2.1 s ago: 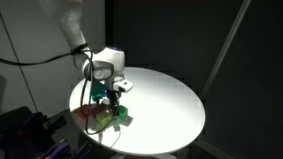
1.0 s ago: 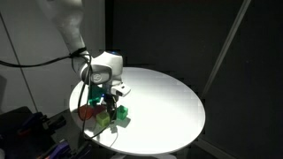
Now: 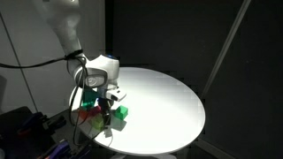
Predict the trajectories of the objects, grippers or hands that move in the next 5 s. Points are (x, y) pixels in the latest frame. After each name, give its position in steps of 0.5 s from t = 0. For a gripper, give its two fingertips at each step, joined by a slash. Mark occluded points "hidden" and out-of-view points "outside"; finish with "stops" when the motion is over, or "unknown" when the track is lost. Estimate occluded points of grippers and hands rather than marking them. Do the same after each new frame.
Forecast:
gripper: (105, 128)/(103, 117) (102, 129)/(100, 117) (100, 127)/(98, 115) (101, 121)/(98, 109) (100, 115)/(96, 105) (102, 111)/(97, 102) (102, 111)/(97, 102) (101, 113)/(95, 104) (102, 114)/(96, 105) stops

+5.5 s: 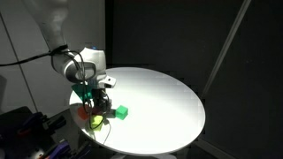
gripper: (103, 115)/(96, 107) (104, 115)/(97, 107) (103, 114)/(99, 109) (100, 108)/(100, 107) (101, 103)/(101, 103) (103, 104)/(101, 102) (106, 107)/(99, 100) (107, 108)/(98, 101) (106, 111)/(97, 104) (106, 113)/(97, 105) (107, 114)/(98, 106)

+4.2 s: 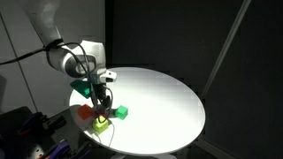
magenta cube: (100, 115) (100, 115) (100, 115) (100, 115) (100, 115) (100, 115) (101, 114) (100, 113) (99, 109) (99, 105) (100, 101)
gripper: (106, 112)/(97, 104) (106, 113)/(97, 106) (108, 114)/(98, 106) (108, 115)/(99, 107) (108, 116)/(99, 109) (107, 116)/(101, 111) (107, 115)/(102, 111) (107, 113)/(102, 109) (105, 109)/(99, 104) (104, 103)/(98, 99) (107, 98)/(101, 94)

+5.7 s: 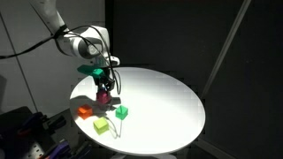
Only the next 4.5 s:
gripper: (108, 95)/(102, 93) (110, 96)/(103, 94) (111, 96)/(103, 94) (113, 96)/(101, 93) (109, 98)/(98, 94) (102, 98)/(92, 92) (96, 93)/(88, 86) (94, 85)/(87, 78) (95, 78)/(86, 72) (92, 78)/(82, 72)

